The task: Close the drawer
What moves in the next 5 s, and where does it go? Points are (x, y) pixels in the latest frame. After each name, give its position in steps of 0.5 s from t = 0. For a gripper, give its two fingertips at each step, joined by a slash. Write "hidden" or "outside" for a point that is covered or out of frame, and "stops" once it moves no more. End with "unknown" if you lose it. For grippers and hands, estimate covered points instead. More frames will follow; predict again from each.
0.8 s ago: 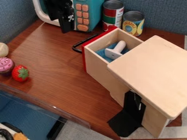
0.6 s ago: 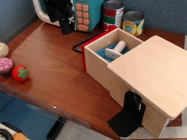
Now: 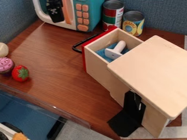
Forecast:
wooden drawer with red front: (113, 59) (113, 59) (113, 59) (113, 59) (113, 59) (114, 59) (117, 61) (124, 66) (133, 72) (142, 78) (142, 79)
white T-shaped tool: (116, 51) (116, 51) (116, 51) (116, 51) (116, 51) (116, 51) (119, 53) hidden hidden hidden hidden
blue cloth: (114, 55) (114, 55) (114, 55) (114, 55) (114, 55) (115, 55) (117, 57) (125, 61) (130, 65) hidden hidden
black robot gripper: (59, 22)/(55, 9) (54, 29)/(60, 16) (60, 35)/(67, 22) (66, 40)/(75, 29) (70, 44)/(80, 33) (71, 46)/(82, 36) (72, 51)/(84, 41) (78, 58)/(90, 48) (85, 66)/(98, 56) (90, 74)/(104, 62) (93, 62)/(104, 49)

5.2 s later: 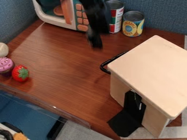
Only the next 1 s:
black robot gripper: (98, 48)/(104, 33) (78, 35)/(71, 23) (64, 30)/(53, 19)

